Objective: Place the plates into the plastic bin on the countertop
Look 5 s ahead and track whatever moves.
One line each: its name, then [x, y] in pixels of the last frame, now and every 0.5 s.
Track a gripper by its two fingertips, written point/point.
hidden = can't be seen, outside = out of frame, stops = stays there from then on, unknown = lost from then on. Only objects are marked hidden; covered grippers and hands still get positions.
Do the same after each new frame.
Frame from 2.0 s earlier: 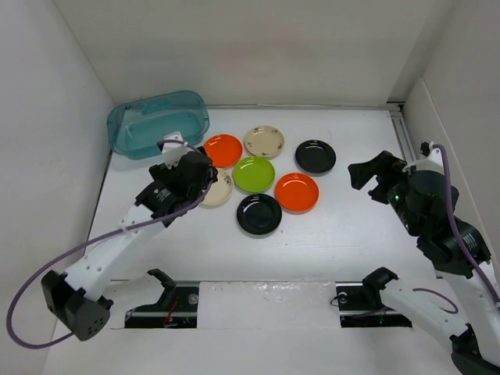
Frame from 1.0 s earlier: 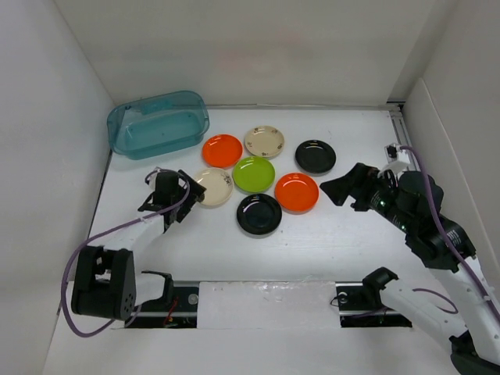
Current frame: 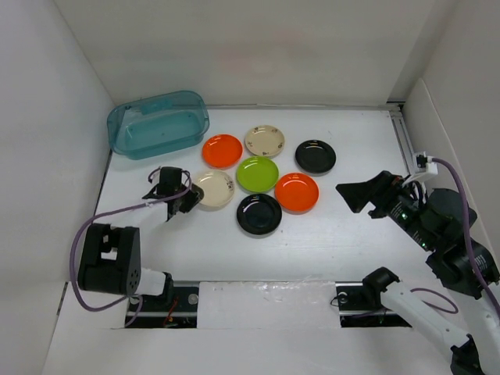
cream patterned plate: [213, 188] [183, 104] [173, 110] [178, 128] [178, 131] [178, 131] [178, 131] [178, 131] hidden [178, 131] [178, 131]
orange plate: [222, 151] [222, 151] [222, 151] [222, 151] [222, 151] [223, 151] [226, 150] [227, 151] [229, 110] [177, 89] [177, 110]
robot's left gripper: [197, 199]/[197, 199] [165, 119]/[165, 118] [157, 118]/[157, 117] [158, 135]/[169, 118] [182, 132]/[199, 114] [203, 173]/[218, 157] [214, 166]/[217, 163] [215, 164]/[216, 163] [214, 123]/[214, 122] [163, 97]/[163, 96] [166, 124]/[166, 124]
robot's right gripper: [339, 185]/[359, 186] [334, 181]/[355, 183] [330, 182]/[351, 184] [332, 184]/[353, 186] [323, 188]/[344, 191] [318, 190]/[339, 192] [317, 190]/[338, 193] [318, 189]/[339, 192] [319, 190]/[340, 192] [323, 191]/[343, 193] [323, 191]/[344, 193]

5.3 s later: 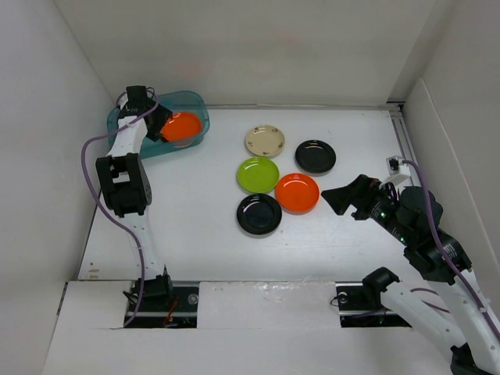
green plate: [257, 174] [257, 174] [257, 174] [258, 174] [249, 158] [196, 119] [174, 117] [177, 131] stops
black plate: [259, 214] [259, 214] [259, 214] [259, 214] [259, 214] [259, 214] [259, 214] [259, 214] [259, 214] [259, 214] [248, 201]
robot's left gripper: [162, 133]/[170, 119] [171, 113]/[189, 94] [222, 187]/[241, 176] [238, 179]/[245, 175] [234, 176]/[235, 175] [169, 108]/[169, 107] [159, 129]/[161, 127] [155, 116]/[173, 96] [218, 212]/[238, 201] [238, 206]/[243, 204] [228, 202]/[228, 201]

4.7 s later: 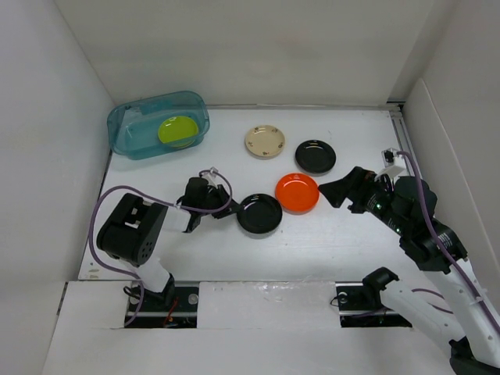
black plate: [259, 213] [230, 183] [188, 139] [176, 130] [177, 130] [177, 130] [177, 130] [177, 130] [177, 130] [177, 130] hidden
orange plate: [297, 192] [297, 192] [297, 192] [297, 192] [297, 192] [297, 192] [297, 192] [270, 163] [222, 118] [180, 114] [177, 128]
robot's left gripper: [240, 208]/[241, 208] [210, 177]/[211, 176] [158, 118]/[159, 117] [156, 137]/[165, 126] [185, 101]/[206, 83] [254, 189]/[274, 183] [275, 194]/[285, 191] [277, 190]/[278, 190] [200, 123]/[200, 123] [164, 119]/[165, 118] [153, 134]/[165, 112]
robot's right gripper: [320, 186]/[341, 189] [320, 186]/[340, 189] [318, 187]/[338, 189] [319, 187]/[339, 189] [319, 187]/[338, 189] [327, 190]/[347, 192] [329, 191]/[349, 193] [332, 192]/[352, 194] [328, 192]/[348, 194] stops

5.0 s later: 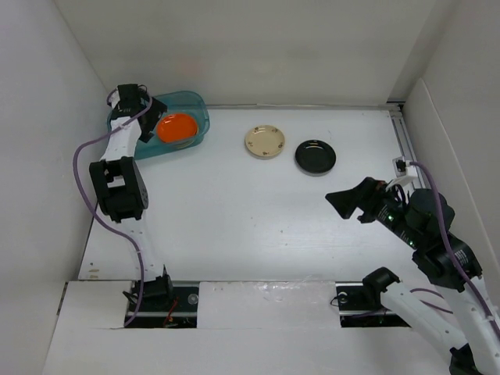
beige floral plate: [264, 141] [264, 141] [264, 141] [265, 141] [266, 140] [241, 121] [171, 113] [176, 126] hidden [177, 127] [177, 127]
robot's left gripper: [152, 133]/[165, 111] [218, 130]/[236, 112] [243, 164]/[257, 147] [252, 154]/[255, 148] [255, 151]/[255, 150] [225, 96]/[226, 95] [158, 124]/[158, 123] [154, 133]/[167, 110] [251, 122]/[272, 112] [287, 159]/[303, 150] [301, 157]/[302, 156]
robot's right gripper: [327, 194]/[347, 195] [328, 188]/[349, 190] [343, 191]/[363, 191] [348, 194]/[367, 193] [345, 198]/[363, 196] [345, 198]/[363, 195] [345, 197]/[364, 195] [345, 197]/[363, 195] [351, 190]/[370, 189] [361, 201]/[381, 201] [363, 205]/[383, 206]

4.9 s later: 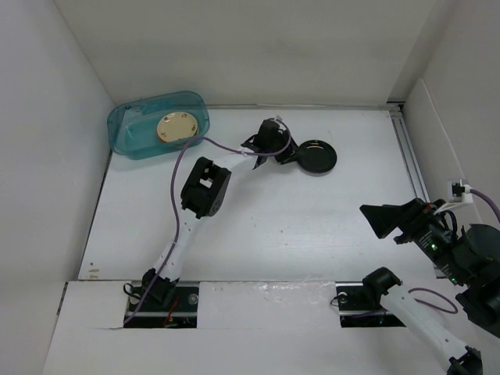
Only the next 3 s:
black plate: [316, 156] [299, 138] [210, 78] [173, 128] [175, 128] stops
robot's left gripper: [298, 157]/[303, 154] [298, 147]/[299, 146] [170, 89]/[170, 88] [158, 137]/[158, 136] [152, 134]/[162, 119] [152, 114]/[172, 94] [129, 167]/[157, 150]
robot's right gripper: [363, 205]/[383, 205] [363, 205]/[383, 205] [350, 193]/[371, 194] [331, 181]/[353, 183] [298, 159]/[320, 161] [315, 147]/[341, 150] [369, 159]/[398, 164]

